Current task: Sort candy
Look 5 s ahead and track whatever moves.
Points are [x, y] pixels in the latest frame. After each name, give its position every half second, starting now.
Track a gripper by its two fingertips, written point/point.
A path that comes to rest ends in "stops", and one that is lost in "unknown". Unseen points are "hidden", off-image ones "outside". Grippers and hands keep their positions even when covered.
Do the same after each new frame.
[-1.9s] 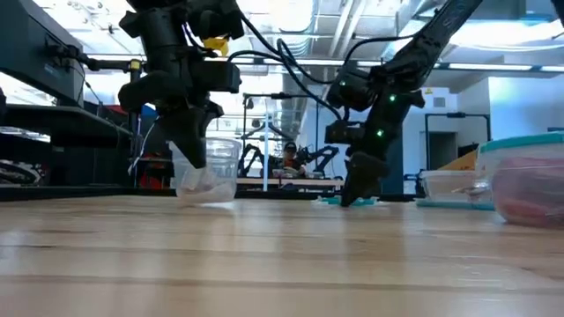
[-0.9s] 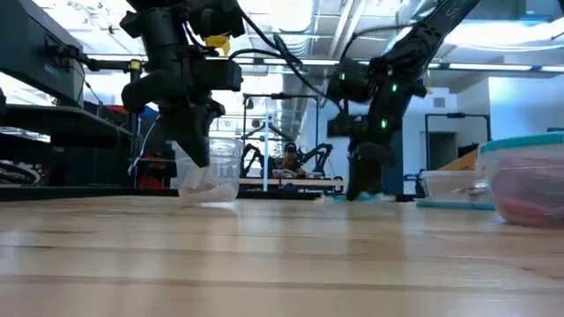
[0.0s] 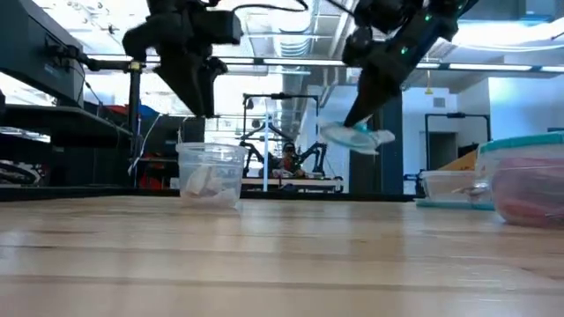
clear round lid with teal rim: [352, 137] [349, 134] [346, 130] [343, 127] [341, 126] [334, 105] [323, 69] [311, 33] [311, 19] [306, 11] [285, 26]
left gripper: [201, 116]/[211, 118] [208, 111]/[217, 111] [215, 105]/[222, 105] [221, 101]/[226, 100] [222, 102]/[226, 101] [228, 99]/[234, 98] [239, 93]/[246, 91] [249, 87]/[258, 85] [268, 48]/[257, 59] [280, 19]/[251, 39] [263, 31]/[229, 47]
right gripper: [345, 126]/[352, 128] [343, 122]/[349, 123] [341, 117]/[347, 119] [339, 113]/[345, 115] [338, 112]/[344, 114] [338, 88]/[344, 91] [339, 48]/[345, 53] [340, 9]/[345, 15] [341, 10]/[345, 22] [343, 14]/[349, 31] [349, 30]/[369, 47]

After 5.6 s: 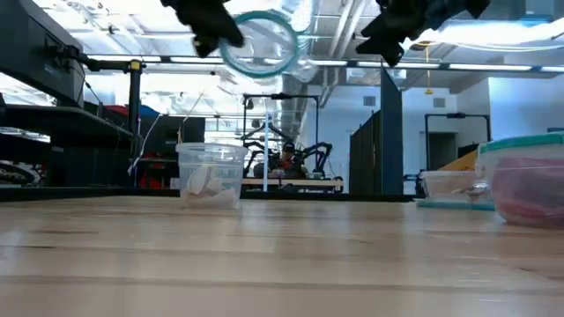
clear round container with white candy: [211, 174] [211, 174] [211, 174] [209, 174] [208, 174] [208, 174] [209, 174] [209, 174] [209, 174] [219, 170] [197, 170]
clear round lid with teal rim: [260, 44] [221, 86] [213, 119] [211, 127] [210, 134] [210, 139] [208, 140] [208, 142] [208, 142] [224, 139] [201, 138]
left gripper: [241, 46]/[203, 57] [205, 80]/[168, 102] [200, 114]/[172, 129] [197, 120]/[172, 138] [195, 127]/[173, 146] [199, 130]/[178, 146] [208, 134]/[187, 145] [204, 126]/[200, 126] [199, 130]/[205, 125] [224, 140]/[229, 137] [238, 133]/[242, 129]
right gripper: [356, 50]/[393, 66] [355, 90]/[390, 95] [356, 103]/[390, 106] [356, 101]/[389, 104] [356, 98]/[388, 102] [355, 95]/[388, 100] [354, 94]/[388, 99] [349, 93]/[384, 98] [316, 120]/[333, 128] [298, 135]/[299, 147] [298, 133]/[297, 146]

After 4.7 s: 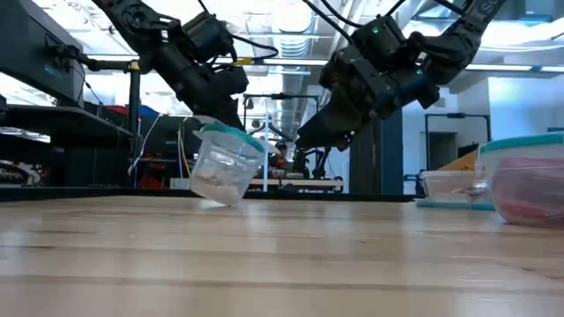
clear round container with white candy: [226, 167] [178, 172] [166, 172] [166, 172] [167, 171] [175, 171] [180, 171] [169, 170] stops
clear round lid with teal rim: [234, 137] [179, 139] [166, 138] [166, 138] [168, 136] [176, 134] [181, 135] [170, 131] stops
left gripper: [241, 139]/[246, 137] [236, 130]/[240, 124] [208, 117]/[211, 113] [186, 136]/[190, 133] [182, 142]/[188, 139] [190, 140]/[195, 138] [194, 141]/[199, 139] [194, 140]/[199, 138] [207, 140]/[211, 138] [181, 136]/[186, 134] [146, 130]/[151, 128]
right gripper: [298, 133]/[297, 146] [298, 132]/[296, 145] [296, 127]/[293, 141] [277, 102]/[282, 115] [243, 113]/[248, 124] [234, 129]/[238, 137] [231, 154]/[234, 160] [212, 153]/[217, 160] [212, 153]/[217, 160] [203, 141]/[209, 147] [190, 125]/[197, 131]

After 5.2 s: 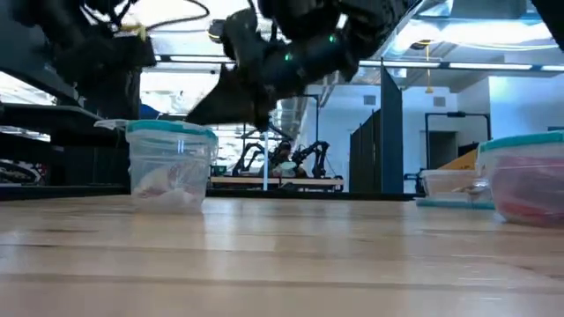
clear round container with white candy: [170, 169] [210, 169] [232, 172] [226, 173] [240, 174] [242, 174] [240, 174] [243, 174] [246, 174] [251, 175] [256, 175]
clear round lid with teal rim: [171, 129] [216, 132] [233, 135] [224, 140] [240, 141] [242, 141] [240, 142] [243, 141] [246, 142] [252, 143] [256, 144]
left gripper: [131, 128]/[137, 126] [163, 142]/[169, 139] [174, 137]/[178, 133] [175, 140]/[179, 137] [174, 140]/[178, 137] [174, 149]/[179, 146] [179, 161]/[185, 159] [201, 174]/[207, 171] [208, 176]/[214, 173] [197, 166]/[203, 163] [189, 152]/[194, 149]
right gripper: [185, 119]/[192, 124] [227, 129]/[233, 135] [209, 112]/[214, 116] [190, 132]/[196, 137] [204, 116]/[208, 120] [208, 122]/[213, 127] [209, 132]/[214, 138] [210, 133]/[215, 139] [212, 135]/[217, 140] [212, 134]/[217, 139] [216, 123]/[220, 128]

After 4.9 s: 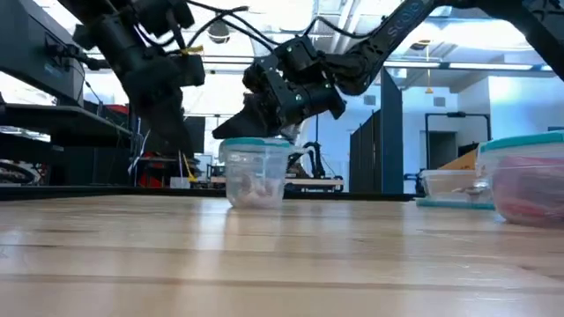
clear round container with white candy: [256, 175] [256, 175] [256, 175] [256, 175] [256, 175] [256, 175] [254, 175] [252, 174] stops
clear round lid with teal rim: [256, 144] [256, 144] [256, 144] [256, 144] [256, 144] [256, 144] [240, 156] [224, 168] [224, 168] [216, 167] [222, 165]
left gripper: [189, 158]/[194, 156] [190, 134]/[196, 131] [195, 128]/[201, 125] [197, 127]/[203, 123] [211, 116]/[215, 113] [220, 133]/[225, 129] [220, 141]/[225, 137] [219, 149]/[225, 145] [213, 153]/[219, 150] [217, 152]/[221, 149] [226, 144]/[230, 140]
right gripper: [212, 133]/[217, 138] [230, 96]/[234, 100] [248, 84]/[252, 89] [249, 78]/[254, 84] [261, 111]/[265, 116] [261, 122]/[265, 129] [274, 133]/[278, 138] [287, 144]/[291, 147] [278, 146]/[281, 151] [273, 170]/[278, 174] [272, 184]/[278, 188]

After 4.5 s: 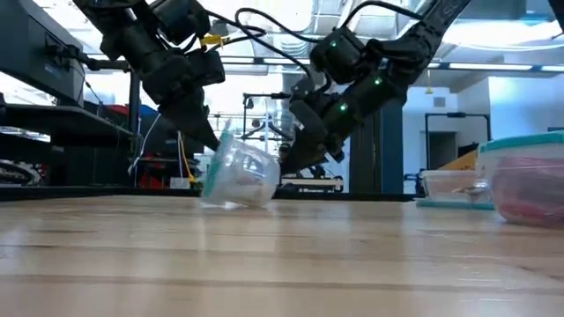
clear round container with white candy: [244, 174] [248, 173] [247, 174] [248, 174] [248, 174] [251, 174] [246, 170] [237, 167] [233, 172] [231, 173] [227, 173]
clear round lid with teal rim: [216, 167] [222, 165] [219, 168] [219, 168] [219, 168] [221, 169] [225, 154] [230, 136] [232, 140] [231, 141] [227, 141]
left gripper: [217, 152]/[221, 149] [226, 144]/[230, 140] [221, 147]/[227, 143] [220, 149]/[225, 145] [219, 149]/[224, 145] [219, 149]/[224, 146] [224, 143]/[228, 140] [227, 134]/[233, 131] [219, 132]/[223, 129] [220, 131]/[225, 128] [232, 125]/[236, 122]
right gripper: [273, 170]/[278, 174] [272, 184]/[278, 188] [272, 186]/[278, 190] [272, 186]/[278, 190] [273, 186]/[279, 190] [278, 178]/[283, 182] [276, 171]/[281, 176] [276, 161]/[281, 166] [300, 135]/[305, 138] [283, 119]/[288, 123] [266, 134]/[271, 138]

